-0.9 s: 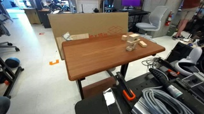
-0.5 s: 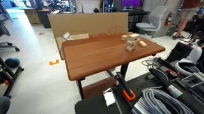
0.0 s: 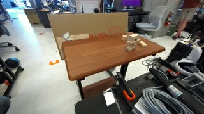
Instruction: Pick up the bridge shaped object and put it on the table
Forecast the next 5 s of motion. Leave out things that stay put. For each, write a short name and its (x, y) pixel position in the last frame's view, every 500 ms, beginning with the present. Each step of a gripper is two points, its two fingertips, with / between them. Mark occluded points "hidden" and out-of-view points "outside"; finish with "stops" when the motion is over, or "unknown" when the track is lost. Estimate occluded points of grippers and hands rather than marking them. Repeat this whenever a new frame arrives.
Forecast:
gripper: outside outside outside outside (165, 6)/(155, 5) (157, 19)/(147, 20) (155, 24)/(146, 26) (147, 28)/(138, 30) (142, 31)/(133, 33) (139, 34)/(130, 37) (137, 35)/(131, 38)

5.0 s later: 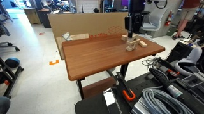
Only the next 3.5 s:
wooden bridge-shaped block: (133, 37) (129, 28) (127, 24) (123, 30) (122, 38) (122, 42) stops
gripper: (137, 35)/(131, 38) (133, 26)/(126, 27) (131, 21)/(124, 22) (127, 29)/(120, 30) (126, 37)/(119, 38) (126, 40)/(118, 42) (125, 32)/(114, 33) (140, 19)/(126, 19)

